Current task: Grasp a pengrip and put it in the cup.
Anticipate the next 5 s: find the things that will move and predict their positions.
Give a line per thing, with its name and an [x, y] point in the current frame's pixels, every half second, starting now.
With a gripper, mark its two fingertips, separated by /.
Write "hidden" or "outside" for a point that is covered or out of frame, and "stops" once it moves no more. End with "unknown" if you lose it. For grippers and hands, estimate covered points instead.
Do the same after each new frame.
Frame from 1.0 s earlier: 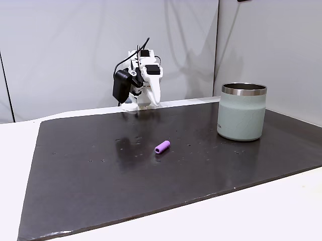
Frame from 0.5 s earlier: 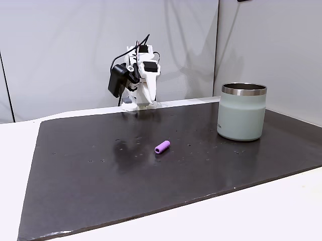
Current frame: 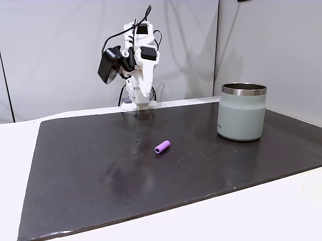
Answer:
purple pen grip: [163, 147] [163, 147] [163, 147] [163, 147] [163, 147] [160, 146] [157, 140] [174, 114] [218, 85] hidden hidden
white robot gripper: [146, 96]/[147, 94] [149, 110]/[154, 108] [153, 123]/[161, 123] [156, 136]/[167, 136] [157, 144]/[165, 146] [157, 145]/[162, 148] [154, 140]/[158, 142] [172, 113]/[177, 115] [214, 85]/[222, 85] [231, 78]/[246, 72] [241, 76]/[263, 64]

